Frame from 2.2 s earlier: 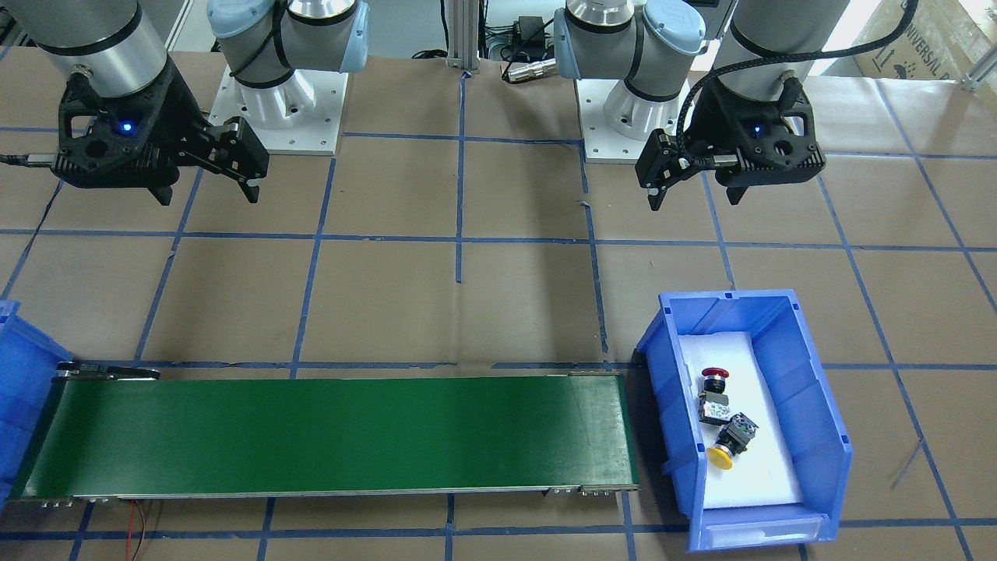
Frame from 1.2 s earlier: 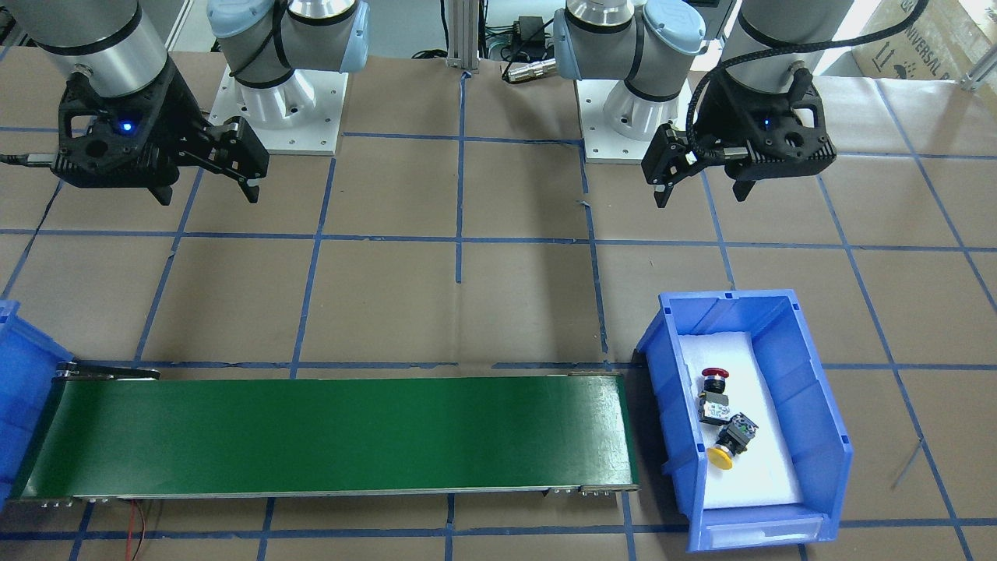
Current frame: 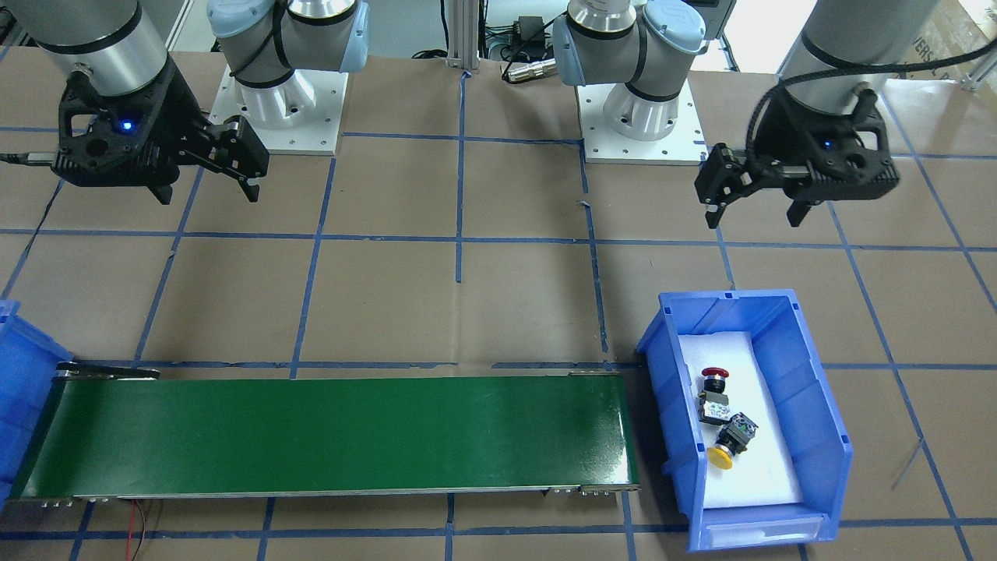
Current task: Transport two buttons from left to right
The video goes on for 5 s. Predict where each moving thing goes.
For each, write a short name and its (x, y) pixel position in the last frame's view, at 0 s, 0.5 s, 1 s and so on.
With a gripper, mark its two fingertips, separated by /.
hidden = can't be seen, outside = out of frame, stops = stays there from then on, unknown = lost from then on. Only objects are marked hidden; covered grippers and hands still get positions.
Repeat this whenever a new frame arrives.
red push button: (713, 396) (713, 396) (713, 396) (713, 396) (713, 396) (713, 396) (713, 396) (713, 396) (713, 396) (718, 385) (729, 362)
robot's left gripper: (784, 223)/(709, 225) (825, 303)/(756, 308) (795, 361)/(739, 365) (777, 373)/(729, 376) (769, 385)/(722, 388) (758, 388)/(714, 391) (746, 389)/(707, 391) (737, 389)/(699, 393) (732, 391)/(697, 394) (729, 394)/(706, 396) (756, 378)/(731, 380)

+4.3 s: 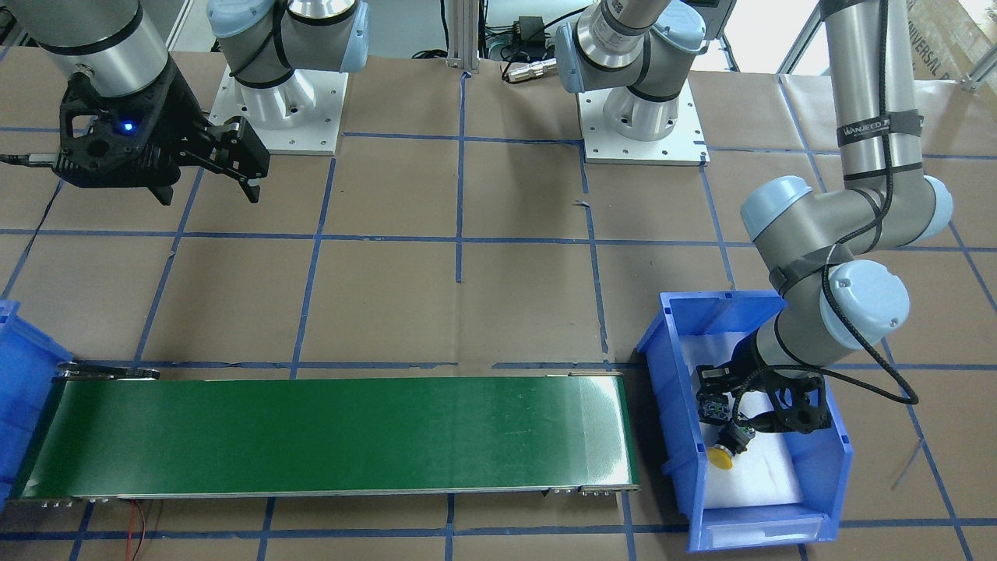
red push button: (713, 396) (724, 373) (734, 350) (744, 328) (685, 360) (625, 392) (602, 408) (578, 422) (537, 422) (511, 422) (501, 423)
robot's left gripper: (729, 392)/(700, 394) (739, 392)/(715, 394) (774, 349)/(747, 351) (756, 319)/(728, 322) (689, 337)/(660, 341) (636, 383)/(608, 385) (603, 400)/(574, 401) (597, 416)/(568, 416) (608, 416)/(557, 417) (648, 418)/(580, 419) (747, 411)/(677, 409)
robot's right gripper: (253, 196)/(173, 198) (253, 197)/(173, 199) (254, 197)/(174, 199) (254, 197)/(174, 199) (254, 197)/(174, 199) (254, 197)/(174, 199) (255, 196)/(176, 198) (250, 210)/(170, 213) (248, 274)/(169, 277) (250, 323)/(172, 325) (260, 350)/(184, 353)

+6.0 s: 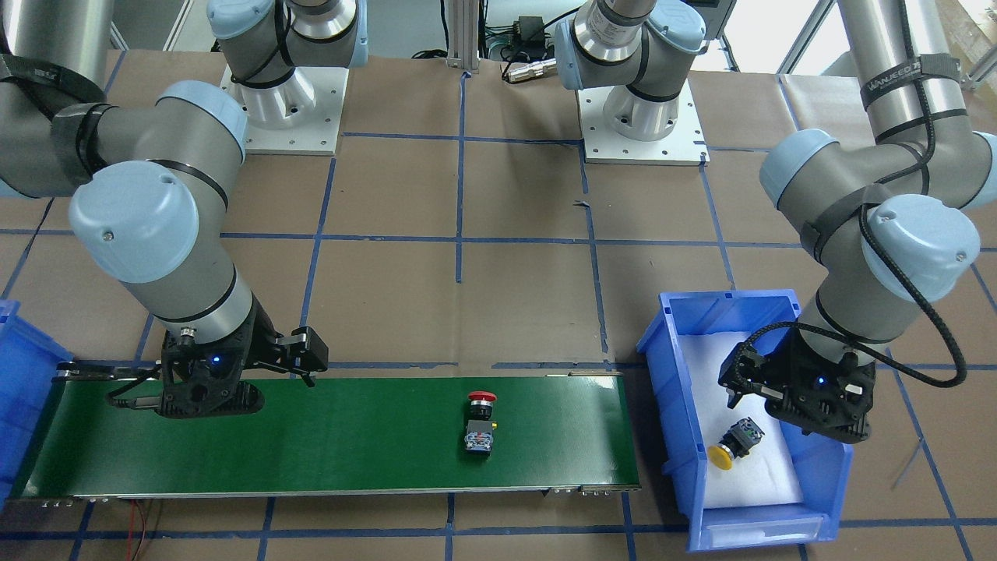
red push button: (480, 424) (469, 424) (459, 424) (449, 424) (440, 425) (428, 425) (417, 425) (406, 425) (395, 425) (384, 425) (374, 425)
yellow push button: (732, 441) (732, 441) (732, 441) (732, 441) (732, 441) (732, 441) (732, 441) (732, 441) (743, 442) (759, 431) (772, 408)
robot's left gripper: (801, 427)/(733, 404) (797, 440)/(735, 402) (802, 444)/(751, 408) (772, 431)/(728, 399) (766, 436)/(725, 407) (766, 440)/(724, 410) (758, 443)/(717, 414) (754, 443)/(715, 415) (756, 443)/(733, 426) (783, 428)/(756, 411) (810, 383)/(778, 369)
robot's right gripper: (309, 379)/(236, 385) (309, 403)/(237, 406) (308, 398)/(236, 402) (307, 394)/(235, 396) (303, 400)/(232, 401) (298, 410)/(225, 410) stops

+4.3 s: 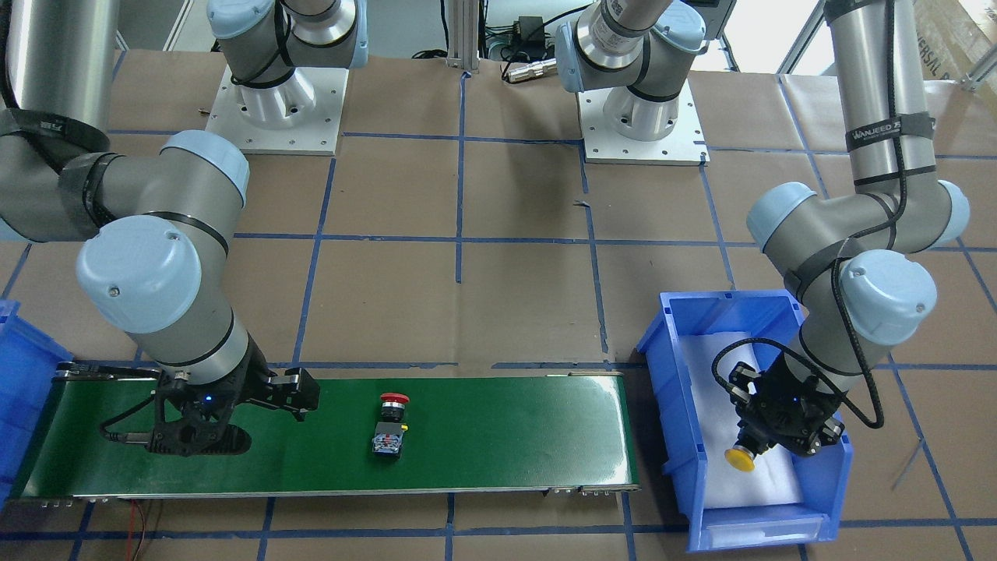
red push button: (389, 425) (379, 425) (368, 425) (357, 426) (346, 426) (334, 427) (323, 427) (312, 427) (301, 427) (293, 426) (276, 425)
yellow push button: (752, 443) (766, 419) (779, 396) (734, 400) (675, 411) (617, 421) (596, 424) (575, 427) (557, 428) (546, 428) (535, 427)
robot's left gripper: (768, 440)/(743, 423) (806, 397)/(776, 381) (801, 381)/(768, 371) (746, 381)/(713, 377) (665, 389)/(635, 388) (622, 405)/(593, 406) (591, 412)/(563, 413) (587, 412)/(552, 413) (616, 415)/(552, 414) (668, 399)/(600, 396) (710, 350)/(638, 349)
robot's right gripper: (300, 413)/(228, 413) (300, 414)/(228, 414) (302, 416)/(231, 416) (302, 421)/(231, 421) (305, 422)/(234, 423) (306, 427)/(235, 427) (303, 430)/(232, 431) (309, 438)/(239, 439) (309, 456)/(238, 457) (315, 461)/(248, 463) (303, 450)/(269, 451)

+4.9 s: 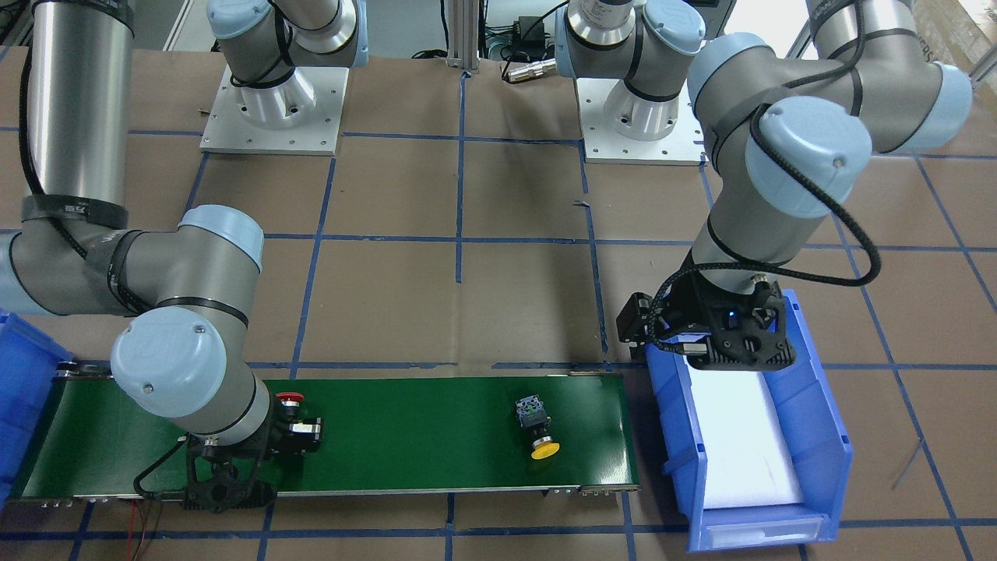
red push button: (285, 425) (194, 418) (104, 412) hidden hidden hidden hidden hidden hidden hidden hidden
yellow push button: (536, 427) (525, 427) (514, 427) (504, 427) (493, 428) (482, 429) (472, 429) (461, 429) (450, 429) (440, 429) (428, 430)
robot's left gripper: (706, 355)/(635, 354) (730, 282)/(653, 281) (736, 260)/(661, 260) (745, 244)/(672, 244) (754, 230)/(678, 229) (744, 204)/(671, 203) stops
robot's right gripper: (305, 451)/(267, 452) (275, 444)/(243, 445) (155, 444)/(120, 447) outside outside outside outside outside outside outside outside

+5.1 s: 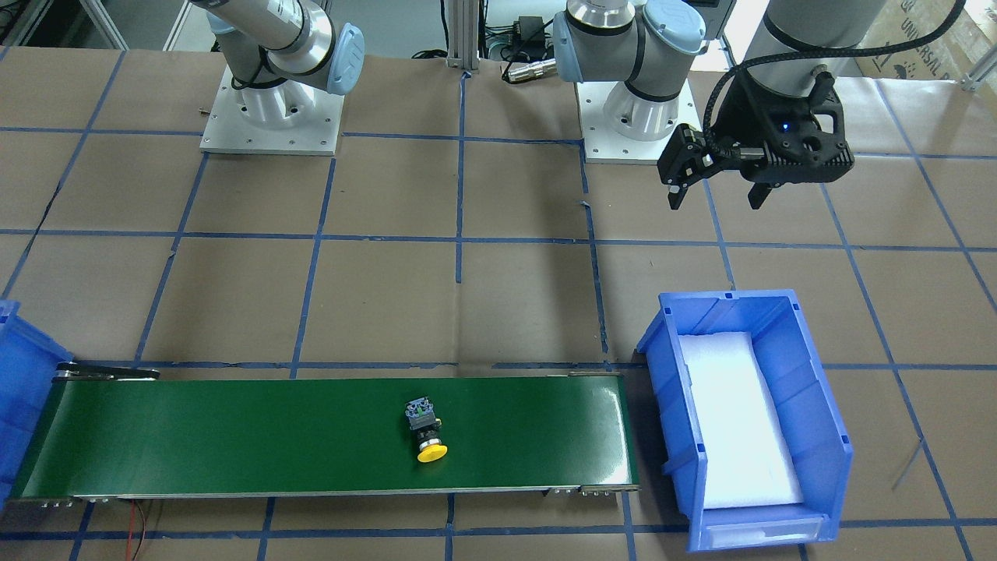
yellow push button: (425, 430) (415, 430) (404, 430) (394, 430) (383, 430) (372, 430) (360, 430) (349, 431) (338, 431) (327, 432) (316, 432)
robot's right gripper: outside (72, 457)/outside (189, 458)/(104, 466) (245, 420)/(171, 420) (275, 392)/(205, 390) (293, 402)/(223, 399) (299, 407)/(230, 404) (300, 408)/(231, 406) (302, 410)/(232, 408) (312, 415)/(243, 415) (316, 418)/(248, 419)

